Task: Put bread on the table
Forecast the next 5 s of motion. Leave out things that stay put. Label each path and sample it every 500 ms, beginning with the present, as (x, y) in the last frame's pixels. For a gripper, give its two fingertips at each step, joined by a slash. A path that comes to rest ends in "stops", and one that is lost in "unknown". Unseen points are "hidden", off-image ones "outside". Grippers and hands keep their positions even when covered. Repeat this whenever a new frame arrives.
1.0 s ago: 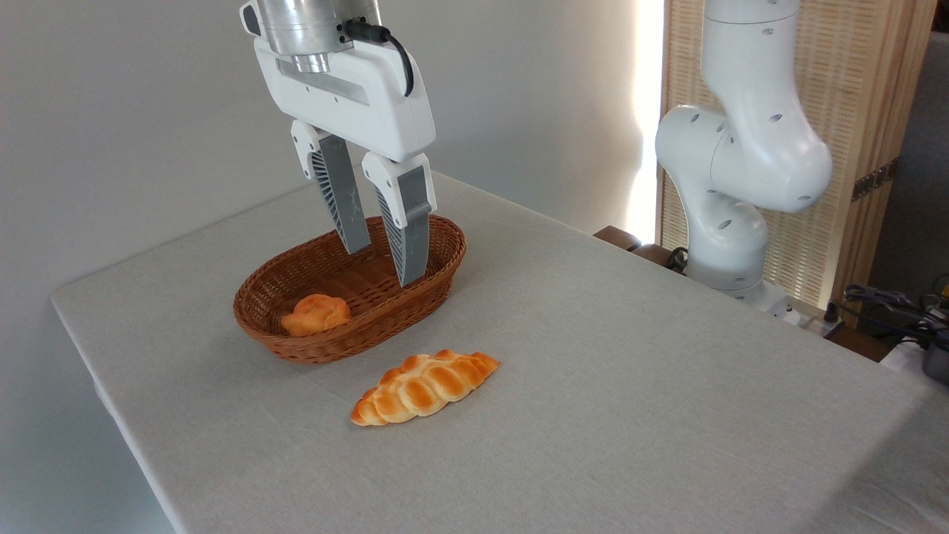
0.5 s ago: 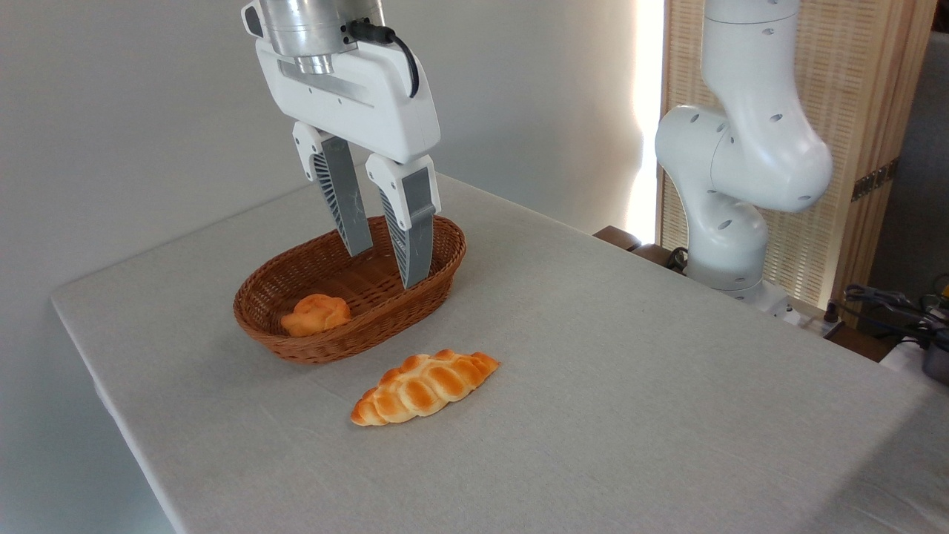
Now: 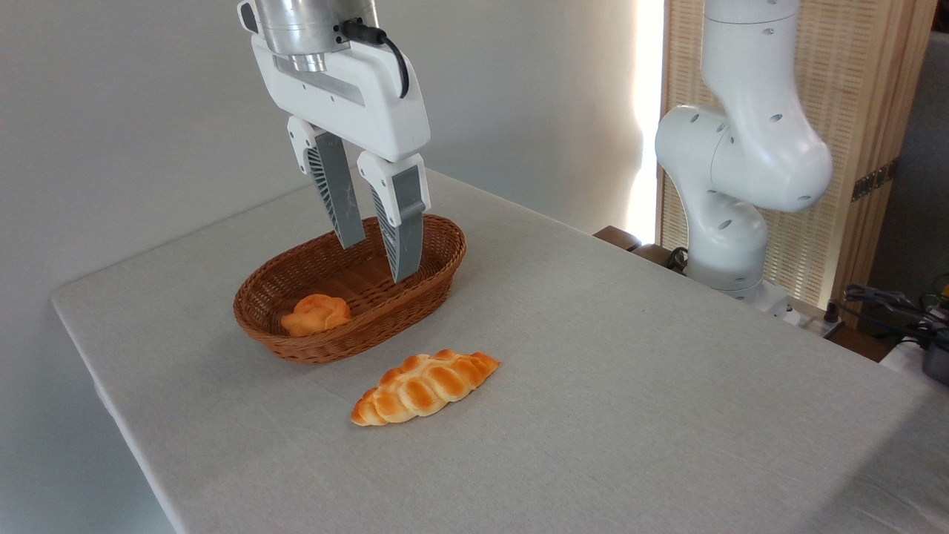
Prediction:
white gripper with grey fingers: (351, 243)/(405, 277) (329, 217)/(366, 251) (320, 241)/(339, 274) (314, 264)/(317, 297) (319, 276)/(316, 319) (313, 289)/(308, 331) (319, 295)/(311, 331) (320, 296)/(312, 331) (321, 297)/(313, 331) (321, 303)/(314, 328) (321, 303)/(317, 318)

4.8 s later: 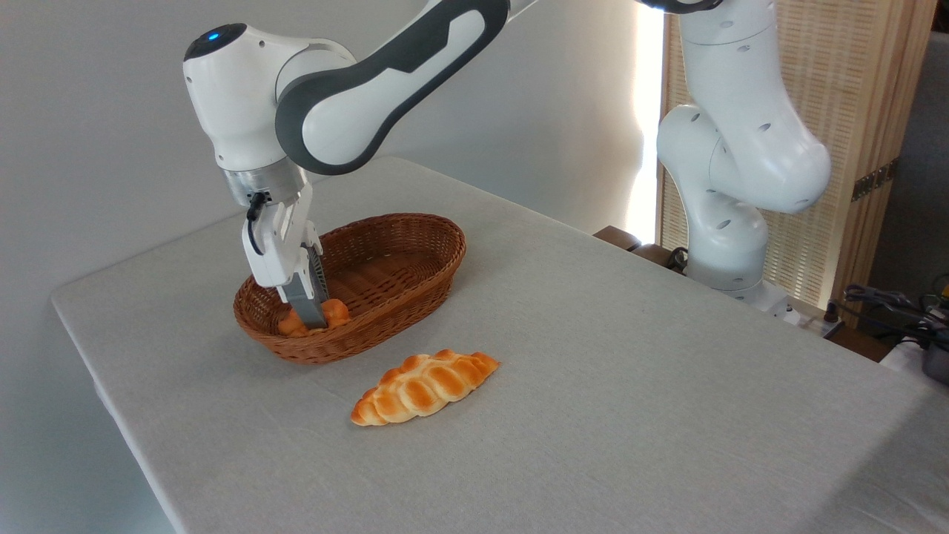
round orange bread roll: (314, 319) (319, 306) (333, 301) (396, 345) (481, 432) (507, 460) stops
white gripper with grey fingers: (320, 310)/(316, 325) (322, 292)/(319, 307) (335, 288)/(334, 301) (396, 330)/(397, 345) (480, 413)/(481, 433) (491, 418)/(496, 466) (400, 319)/(428, 371) (313, 221)/(360, 261) (332, 230)/(380, 266) (344, 240)/(397, 277) (350, 245)/(402, 280)

